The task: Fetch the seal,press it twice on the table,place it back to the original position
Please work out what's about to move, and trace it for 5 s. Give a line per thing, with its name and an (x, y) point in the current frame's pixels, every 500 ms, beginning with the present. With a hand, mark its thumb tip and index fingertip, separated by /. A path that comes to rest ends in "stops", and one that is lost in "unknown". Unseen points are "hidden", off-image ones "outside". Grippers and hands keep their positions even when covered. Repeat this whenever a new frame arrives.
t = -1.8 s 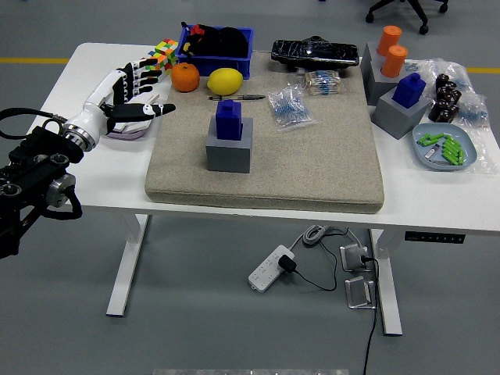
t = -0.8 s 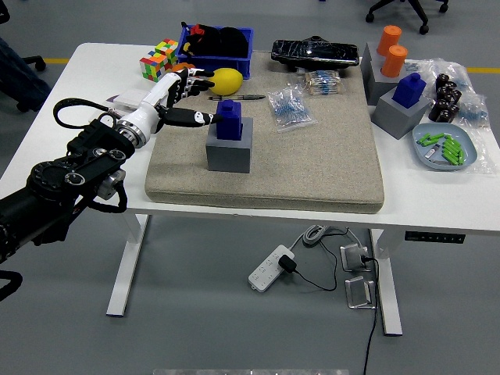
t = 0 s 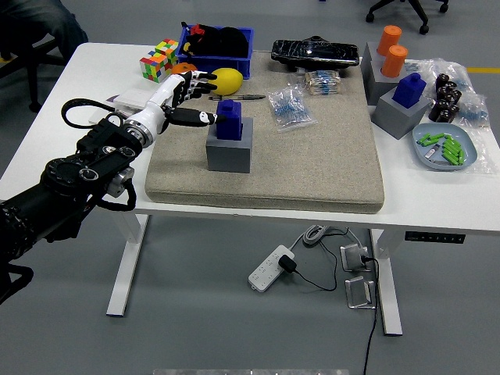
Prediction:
blue block seal: (229, 122) (229, 122) (229, 122) (229, 122) (229, 122) (229, 122) (228, 126) (227, 152) (227, 160) stops
white table: (262, 134) (262, 134) (262, 134) (262, 134) (262, 134) (262, 134) (262, 138) (261, 158) (261, 164) stops
five-fingered robot hand: (226, 118)/(217, 77) (228, 121)/(220, 80) (228, 122)/(220, 80) (227, 117)/(218, 77) (225, 111)/(215, 70) (216, 105)/(205, 64) (216, 107)/(207, 65) (215, 113)/(209, 72) (205, 125)/(199, 84) (206, 145)/(202, 98) (224, 154)/(217, 102)
human hand on the left: outside outside (48, 3)/(44, 5) (92, 29)/(78, 31) (97, 41)/(97, 46) (96, 42)/(98, 49) (90, 44)/(96, 52) (84, 57)/(90, 65) (82, 61)/(88, 69) stops
human hand on the right: outside outside outside (257, 3)/(257, 12) (362, 35)/(376, 32) (383, 60)/(411, 60) (370, 61)/(387, 63) (369, 71)/(383, 75) (370, 75)/(383, 79) stops

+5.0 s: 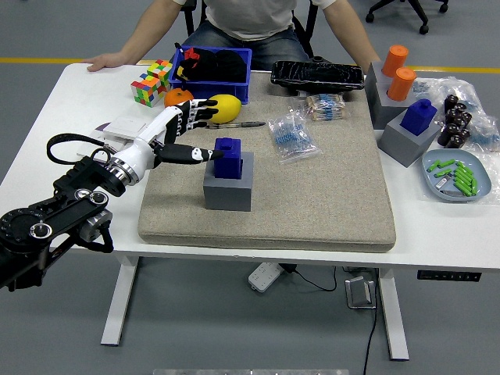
blue block seal: (227, 160) (227, 160) (227, 161) (227, 160) (227, 154) (188, 130) (156, 144) (155, 175) (157, 191) (156, 197) (157, 197)
five-fingered robot hand: (224, 154)/(217, 102) (236, 170)/(230, 120) (236, 169)/(230, 126) (236, 166)/(230, 131) (235, 157)/(229, 128) (196, 133)/(186, 104) (164, 147)/(153, 119) (162, 178)/(151, 152) (165, 194)/(153, 169) (164, 202)/(152, 177) (165, 203)/(153, 177)
human hand on the left: (82, 62)/(87, 70) (82, 62)/(87, 70) (82, 62)/(87, 70) (83, 62)/(88, 70) (86, 62)/(88, 68) (86, 62)/(87, 68) (95, 62)/(86, 65) (132, 38)/(119, 45) (151, 24)/(141, 35) (145, 24)/(138, 35) (100, 17)/(94, 26)
human hand on the right: (370, 75)/(383, 80) (370, 75)/(383, 80) (371, 75)/(385, 79) (378, 73)/(393, 78) (408, 71)/(423, 74) (414, 76)/(432, 80) (378, 62)/(383, 69) (321, 32)/(323, 40) (298, 20)/(303, 27) (292, 18)/(298, 25) (245, 13)/(253, 21)

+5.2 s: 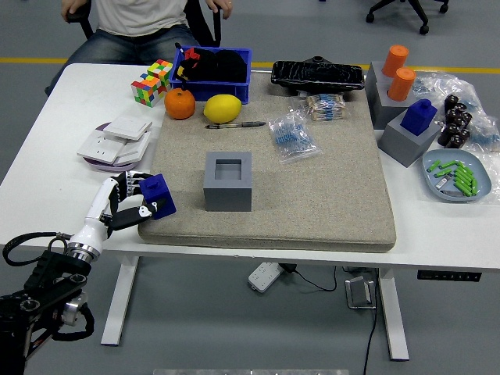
blue block seal: (158, 196) (166, 128) (216, 147) (230, 157) stops
five-fingered robot hand: (166, 202)/(154, 176) (174, 135)/(163, 105) (224, 154)/(217, 123) (238, 164)/(233, 134) (239, 168)/(234, 139) (240, 172)/(236, 136) (243, 169)/(236, 122) (208, 127)/(187, 80) (127, 84)/(94, 48) (62, 97)/(37, 73) (52, 103)/(29, 82)
human hand on the right: (216, 11)/(225, 19) (138, 2)/(143, 4) outside outside outside outside outside outside outside outside outside

